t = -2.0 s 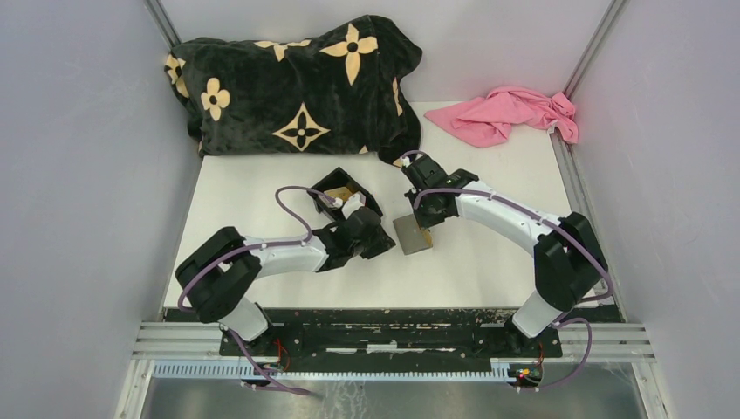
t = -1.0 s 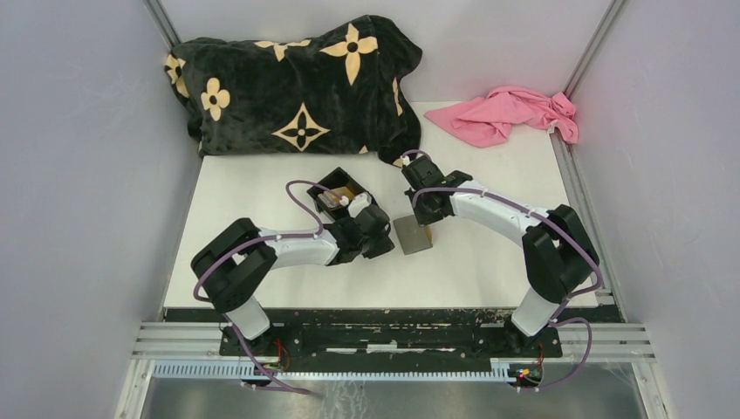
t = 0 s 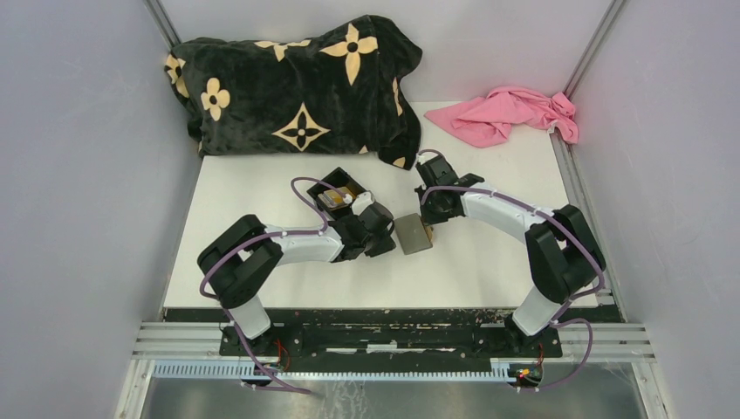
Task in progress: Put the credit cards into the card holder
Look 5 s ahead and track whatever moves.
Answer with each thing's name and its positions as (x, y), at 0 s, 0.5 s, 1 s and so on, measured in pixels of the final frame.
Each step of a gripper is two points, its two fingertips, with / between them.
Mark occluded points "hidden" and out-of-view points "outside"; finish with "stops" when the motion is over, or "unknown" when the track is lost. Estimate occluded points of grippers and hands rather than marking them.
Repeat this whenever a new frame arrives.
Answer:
gold credit card: (424, 229) (424, 229) (424, 229) (424, 229) (424, 228) (423, 226) (421, 225) (418, 224) (414, 221) (411, 223) (406, 228)
robot's right gripper: (426, 223)/(426, 223) (426, 223)/(426, 223) (426, 224)/(426, 224) (426, 221)/(426, 221) (426, 224)/(426, 224) (425, 222)/(425, 222) (423, 221)/(423, 221) (422, 220)/(422, 220) (415, 218)/(415, 218) (413, 218)/(413, 218) (408, 224)/(408, 224)

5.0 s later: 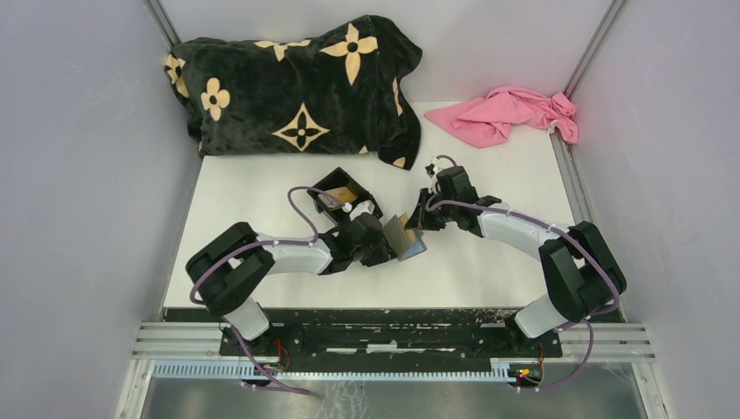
grey and blue card holder: (404, 238) (395, 243) (387, 243) (383, 248) (378, 252) (379, 252) (388, 247) (403, 239) (416, 233) (427, 228) (426, 233)
gold credit card: (406, 228) (399, 233) (390, 231) (382, 235) (377, 239) (374, 242) hidden hidden hidden hidden hidden
robot's left gripper: (390, 257)/(395, 255) (375, 267)/(380, 265) (370, 268)/(375, 266) (366, 268)/(371, 266) (358, 271)/(363, 269) (360, 269)/(362, 268) (368, 263)/(369, 262) (381, 250)/(383, 249) (398, 233)/(400, 232) (413, 233)/(415, 232) (415, 239)/(416, 239)
robot's right gripper: (406, 226)/(406, 226) (398, 232)/(398, 232) (390, 227)/(390, 227) (382, 233)/(382, 233) (376, 236)/(376, 236) (373, 238)/(373, 238) (373, 238)/(373, 238) (386, 230)/(386, 230) (403, 219)/(403, 219) (411, 215)/(411, 215) (411, 221)/(411, 221)

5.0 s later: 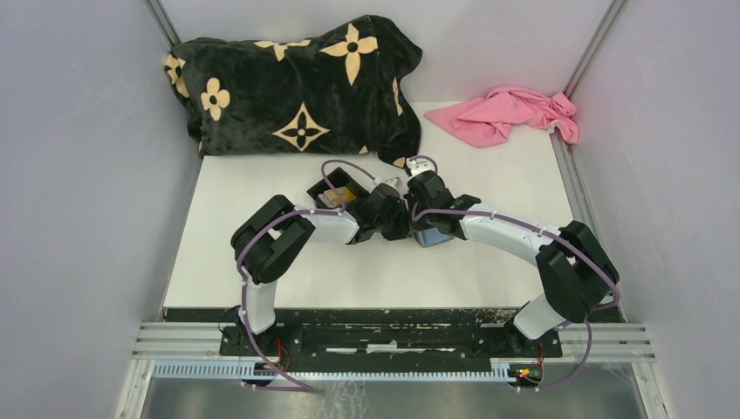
grey and blue card holder: (427, 233) (417, 237) (406, 243) (400, 246) stops
robot's left gripper: (415, 239)/(416, 238) (405, 244)/(407, 243) (386, 262)/(390, 261) (364, 267)/(368, 266) (379, 245)/(383, 245) (378, 245)/(381, 245) (375, 250)/(378, 249) stops
robot's right gripper: (411, 221)/(411, 221) (405, 227)/(405, 227) (396, 230)/(396, 230) stops

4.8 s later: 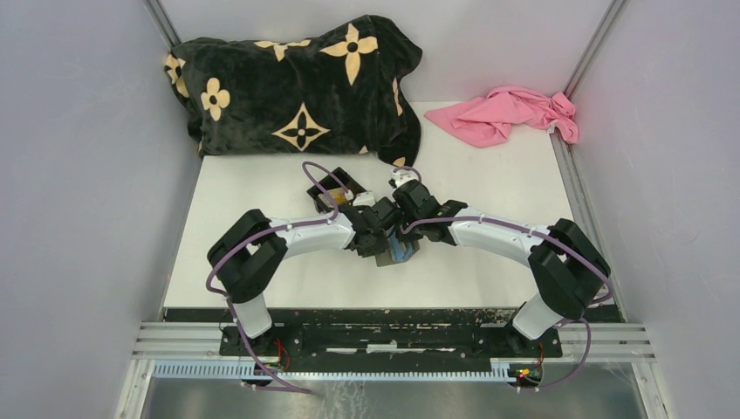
robot's right gripper: (397, 235)/(397, 235) (397, 236)/(397, 236) (399, 238)/(399, 238) (400, 239)/(401, 239) (400, 234)/(400, 234) (399, 237)/(399, 237) (397, 237)/(399, 237) (398, 235)/(402, 234) (404, 242)/(409, 241) (408, 243)/(415, 241) (413, 252)/(421, 251)

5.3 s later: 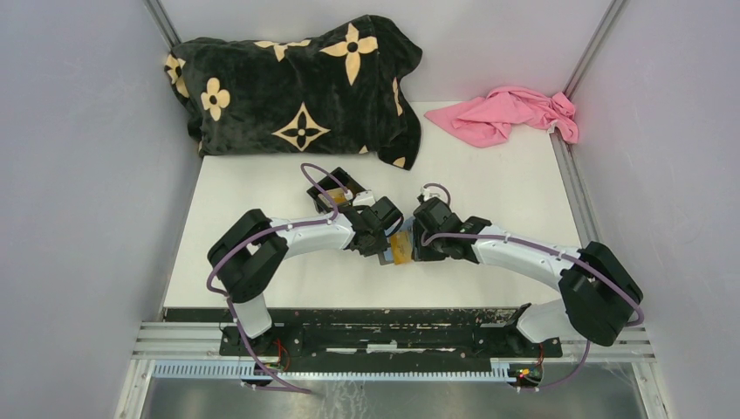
robot's right gripper: (413, 256)/(421, 255) (410, 257)/(418, 258) (412, 259)/(419, 261) (408, 253)/(415, 255) (405, 253)/(413, 256) (407, 259)/(417, 265) (399, 255)/(408, 263) (395, 253)/(401, 262) (410, 260)/(411, 261) (411, 258)/(413, 262) (401, 254)/(405, 260)

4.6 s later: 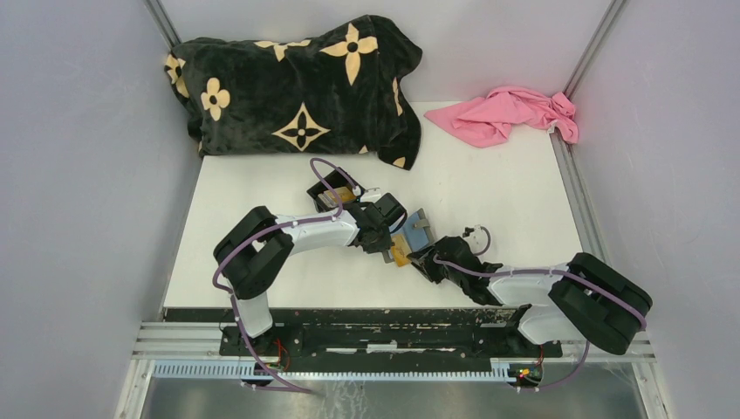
gold credit card: (400, 250) (402, 247) (405, 245) (408, 245) (411, 244) (412, 241) (412, 236) (412, 238) stops
robot's left gripper: (382, 251)/(384, 251) (382, 251)/(384, 251) (382, 251)/(384, 251) (382, 250)/(385, 249) (371, 259)/(377, 257) (375, 250)/(382, 248) (393, 241)/(401, 238) (395, 244)/(402, 240) (393, 242)/(400, 238) (403, 229)/(410, 224) (399, 239)/(407, 235)
robot's right gripper: (409, 256)/(413, 262) (401, 256)/(403, 259) (411, 258)/(411, 258) (419, 260)/(419, 260) (418, 253)/(418, 253) (415, 249)/(415, 249) (415, 242)/(415, 242) (414, 244)/(414, 244) stops

